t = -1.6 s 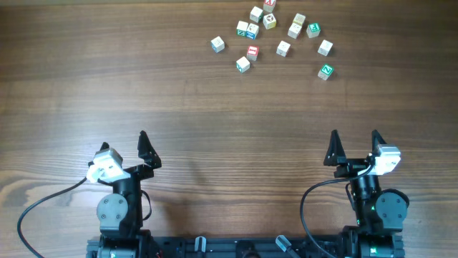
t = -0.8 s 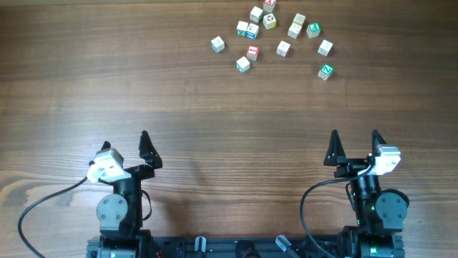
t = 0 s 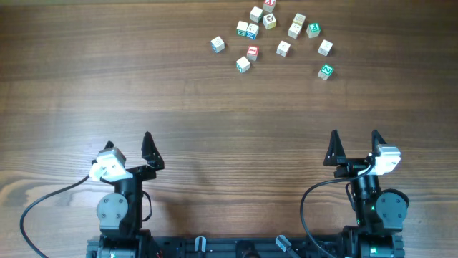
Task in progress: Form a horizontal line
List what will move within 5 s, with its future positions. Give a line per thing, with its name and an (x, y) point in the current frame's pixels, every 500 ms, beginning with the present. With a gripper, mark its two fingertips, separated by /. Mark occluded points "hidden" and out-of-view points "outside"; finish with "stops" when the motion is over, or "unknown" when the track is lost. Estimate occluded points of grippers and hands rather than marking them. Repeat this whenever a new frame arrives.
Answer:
robot's left gripper: (111, 143)/(146, 134) (105, 140)/(143, 132) (107, 126)/(146, 117) (134, 109)/(171, 112) (145, 61)/(178, 53) (138, 43)/(172, 35) (133, 40)/(168, 30) (158, 30)/(194, 24) (174, 2)/outside (194, 9)/(226, 4) (206, 39)/(234, 31)

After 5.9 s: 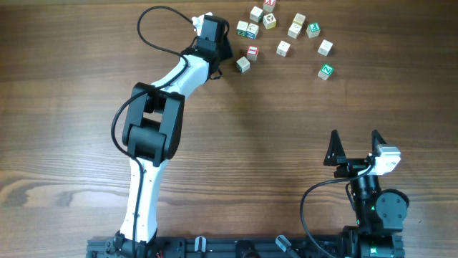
robot's left gripper: (214, 47)/(225, 43) (203, 38)/(225, 32) (202, 49)/(227, 42) (208, 48)/(219, 47) (206, 41)/(213, 40) (221, 69)/(229, 69) (228, 100)/(236, 100) (226, 100)/(238, 100) (226, 101)/(238, 101) (223, 102)/(240, 101) (215, 100)/(247, 98)

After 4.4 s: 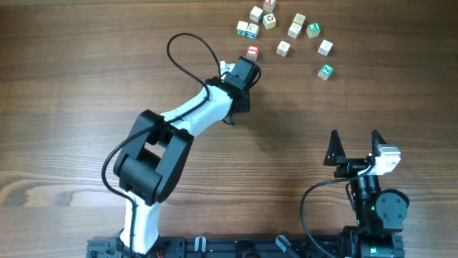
robot's left gripper: (224, 101)/(239, 101) (216, 102)/(247, 100) (172, 92)/(212, 86) (94, 131)/(139, 113) (74, 167)/(119, 144) (76, 177)/(121, 153) stops
robot's right gripper: (335, 131)/(373, 131) (335, 131)/(373, 131) (335, 131)/(373, 131) (335, 131)/(372, 131) (335, 131)/(372, 131) (344, 127)/(362, 135) (335, 113)/(352, 118) (313, 87)/(333, 99) (314, 72)/(338, 86) (286, 33)/(316, 44) (269, 35)/(295, 45)

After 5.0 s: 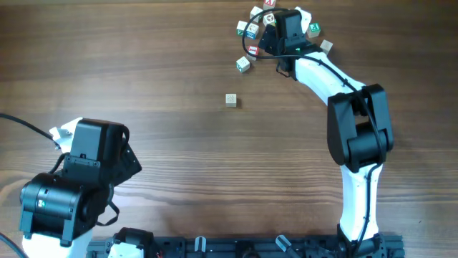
robot's right gripper: (269, 35)/(295, 45) (275, 43)/(291, 50) (281, 49)/(289, 51) (279, 56)/(288, 57) (258, 90)/(266, 90) (250, 95)/(259, 95) (250, 92)/(265, 93) (265, 90)/(271, 90) (262, 99)/(264, 99) (255, 108)/(255, 108) (249, 104)/(251, 104)

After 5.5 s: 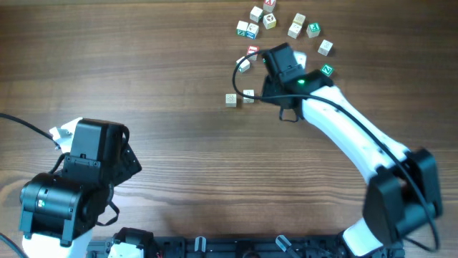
green N letter block: (326, 72) hidden hidden hidden hidden hidden hidden (266, 93) stops
robot's right gripper: (270, 89)/(290, 93) (309, 30)/(343, 44) (307, 44)/(336, 58) (319, 69)/(330, 75) (301, 69)/(309, 71) (264, 84)/(272, 85) (261, 92)/(272, 93) (253, 80)/(279, 83) (280, 78)/(286, 80) (283, 90)/(284, 90) (277, 90)/(277, 90)

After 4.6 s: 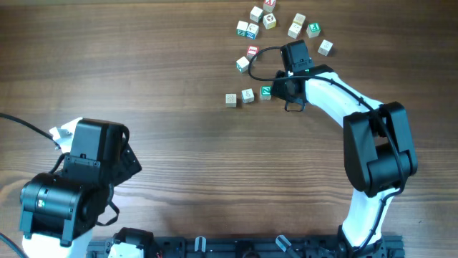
green N letter block: (266, 93) (266, 93) (258, 94) (255, 95) (255, 95) (254, 98) stops
robot's right gripper: (283, 91)/(283, 91) (274, 89)/(275, 89) (264, 89)/(265, 89) (263, 79)/(264, 79) (259, 83)/(259, 83) (256, 84)/(256, 84) (240, 83)/(240, 83) (240, 88)/(240, 88) (240, 88)/(240, 88) (245, 86)/(245, 86) (244, 83)/(244, 83)

